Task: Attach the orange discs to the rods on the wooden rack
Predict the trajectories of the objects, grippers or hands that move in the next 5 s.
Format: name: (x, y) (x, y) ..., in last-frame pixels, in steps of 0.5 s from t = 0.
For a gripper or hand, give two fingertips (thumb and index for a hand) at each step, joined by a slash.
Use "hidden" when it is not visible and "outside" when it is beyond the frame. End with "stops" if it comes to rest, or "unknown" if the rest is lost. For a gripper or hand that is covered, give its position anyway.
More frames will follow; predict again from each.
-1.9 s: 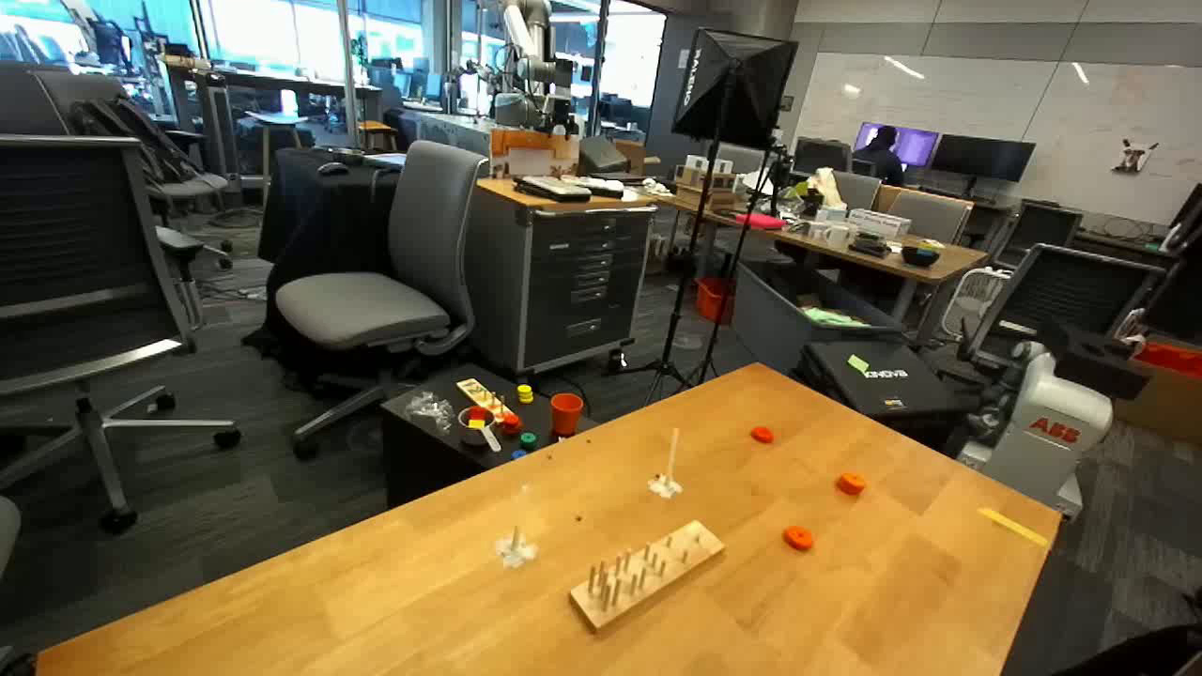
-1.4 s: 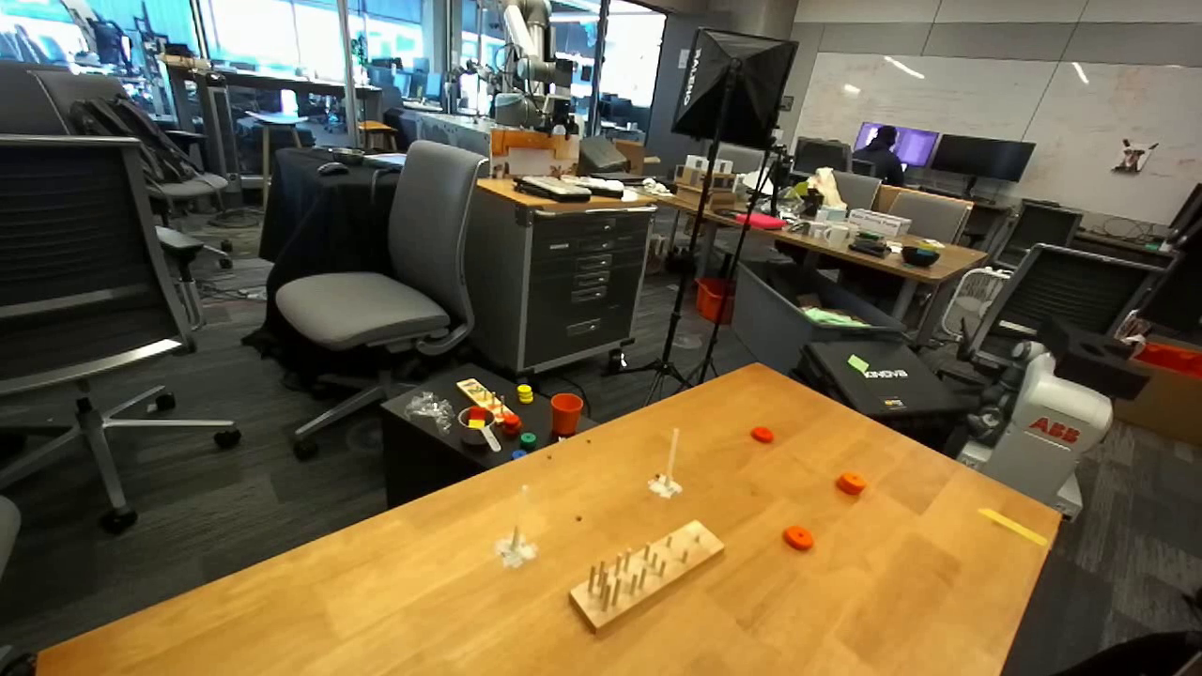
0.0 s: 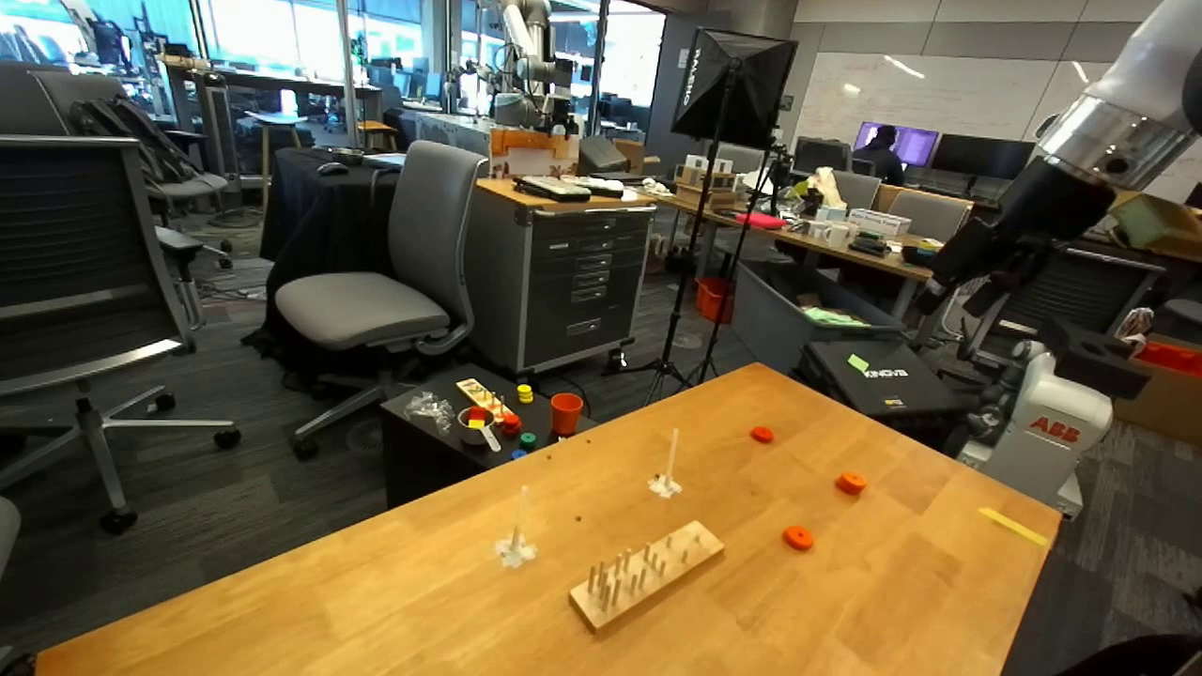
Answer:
human hand: outside outside outside outside outside (1142, 528)/(1119, 521) (1198, 496)/(1190, 473) (1191, 511)/(1173, 487) (1185, 528)/(1161, 505) (1181, 547)/(1155, 526) (1183, 548)/(1155, 528)
gripper: (968, 313)/(922, 312) (978, 334)/(929, 333) (984, 337)/(930, 335) (980, 347)/(923, 340) (960, 375)/(901, 365) (919, 404)/(860, 394) (901, 412)/(843, 403) (920, 455)/(861, 448) (899, 460)/(842, 451) (895, 476)/(838, 465) (879, 488)/(823, 473)

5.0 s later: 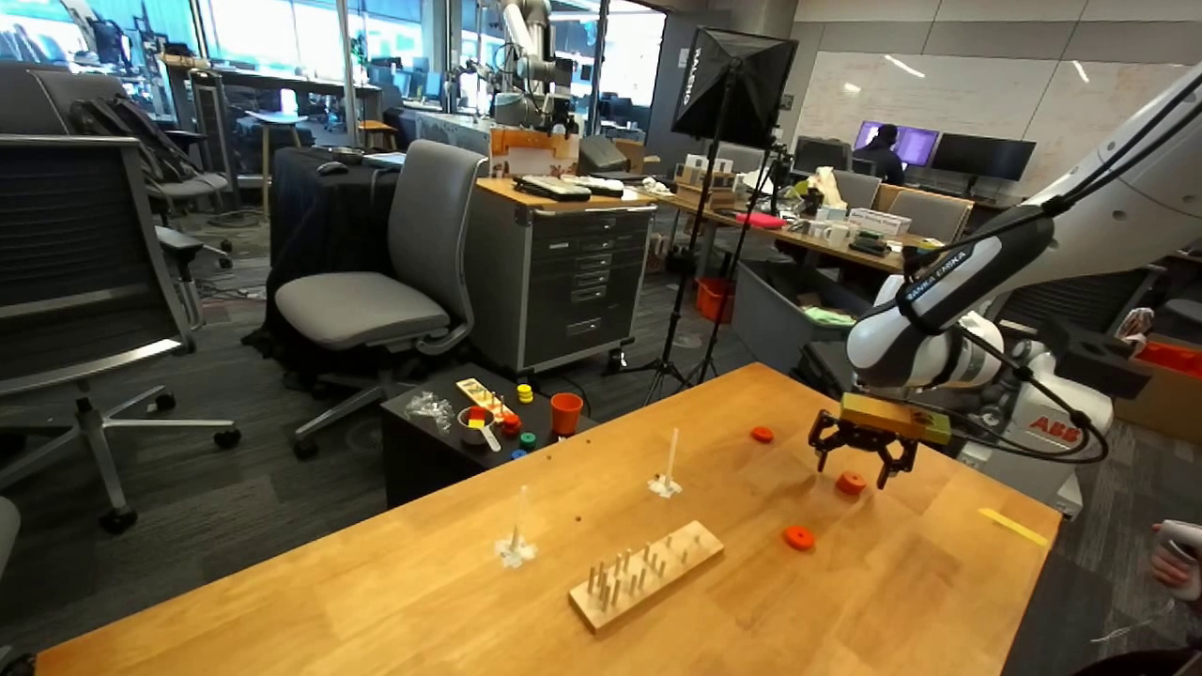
thick orange disc: (851, 483) (848, 481) (844, 478) (832, 460) (806, 437) (770, 440) (742, 464) (725, 497) (711, 523) (699, 533) (692, 537)
human hand: (1183, 548)/(1155, 528) (1193, 543)/(1169, 526) (1195, 522)/(1171, 507) (1190, 492)/(1164, 482) (1187, 474)/(1157, 455) (1187, 473)/(1153, 444) (1192, 486)/(1157, 459) (1193, 499)/(1159, 474) stops
gripper: (879, 488)/(823, 473) (866, 491)/(819, 476) (855, 487)/(831, 478) (849, 473)/(825, 463) (818, 441)/(794, 431) (780, 444)/(756, 436) (751, 467)/(725, 461) (735, 503)/(707, 500) (724, 529)/(695, 527) (708, 534)/(680, 533) (702, 538)/(674, 539)

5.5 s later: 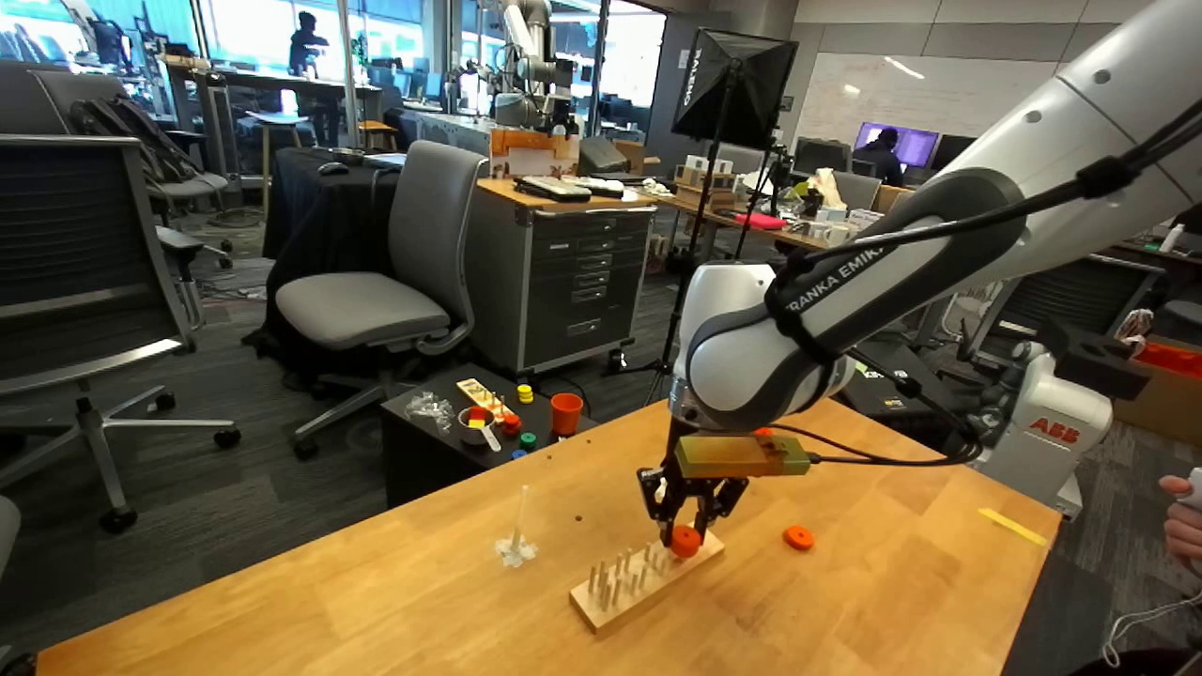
thick orange disc: (686, 541) (686, 543) (688, 543) (689, 543) (689, 543) (690, 545) (701, 558) stops
human hand: (1196, 509)/(1161, 483) (1200, 513)/(1175, 490) (1200, 515)/(1183, 492) outside outside outside outside outside outside (1200, 474)/(1184, 451) (1200, 522)/(1187, 501)
gripper: (696, 541)/(668, 543) (695, 543)/(667, 545) (700, 543)/(671, 544) (701, 543)/(672, 544) (701, 543)/(672, 545) (702, 546)/(673, 547) (714, 562)/(684, 564) (722, 563)/(691, 566) (749, 545)/(686, 550) (760, 477)/(700, 479) (814, 481)/(754, 480)

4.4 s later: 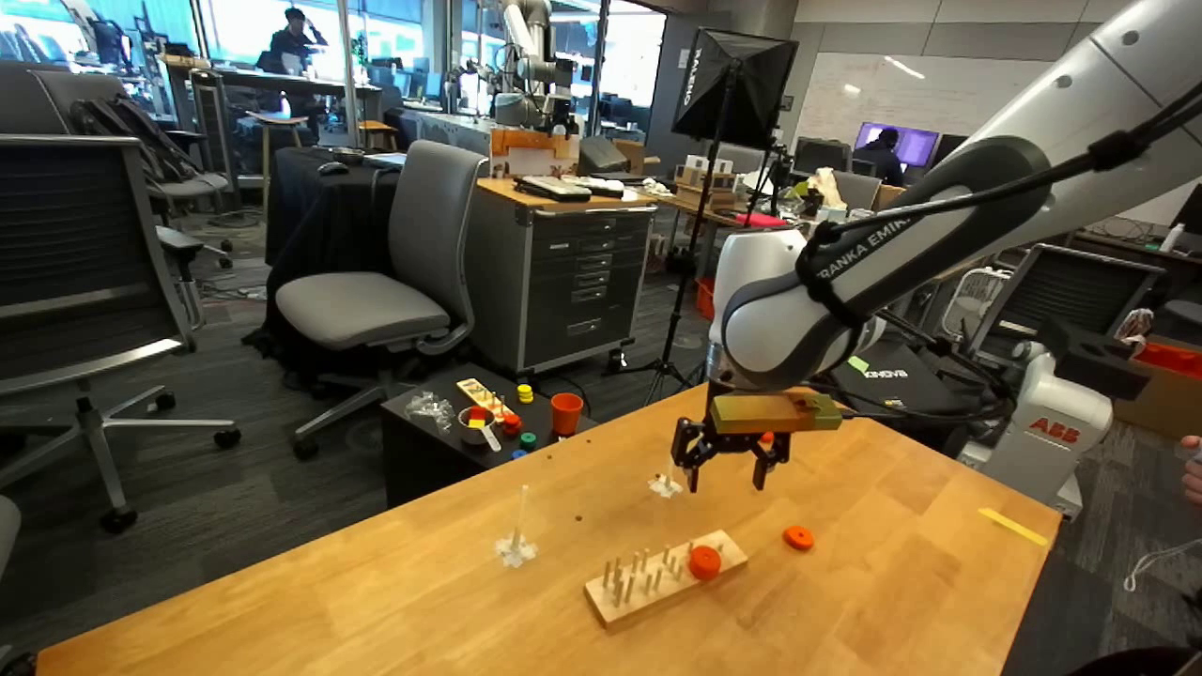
thin orange disc: (798, 537) (798, 537) (798, 537) (798, 537) (798, 537) (797, 535) (796, 532) (786, 523) (763, 516) (747, 524) (735, 531)
human hand: (1200, 464)/(1183, 441) (1200, 512)/(1186, 491) (1200, 533)/(1190, 516) outside outside outside outside outside outside (1200, 510)/(1188, 491) (1200, 510)/(1180, 491)
gripper: (755, 489)/(694, 492) (803, 476)/(743, 475) (832, 504)/(771, 502) (836, 525)/(773, 521) (837, 541)/(773, 532) (825, 548)/(777, 537) (816, 540)/(788, 533) (803, 529)/(775, 521) (777, 521)/(749, 514) (763, 533)/(733, 526) (749, 536)/(720, 531)

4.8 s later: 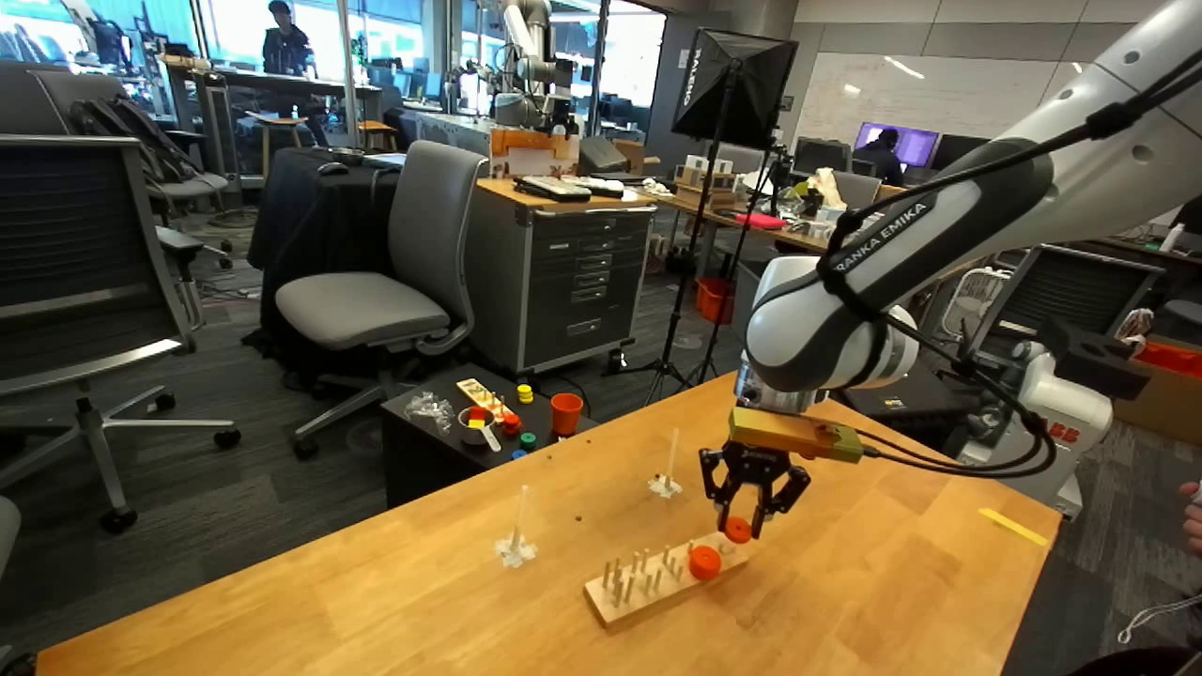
thin orange disc: (738, 530) (731, 533) (724, 537) (724, 538) (725, 539) (725, 539) (724, 541) (721, 545) stops
gripper: (753, 536)/(724, 530) (745, 537)/(716, 532) (739, 542)/(710, 537) (733, 544)/(704, 539) (739, 543)/(709, 539) (742, 543)/(713, 538) (740, 545)/(711, 541) (736, 550)/(707, 545) (731, 550)/(701, 546) (730, 552)/(700, 548) (737, 557)/(707, 554)

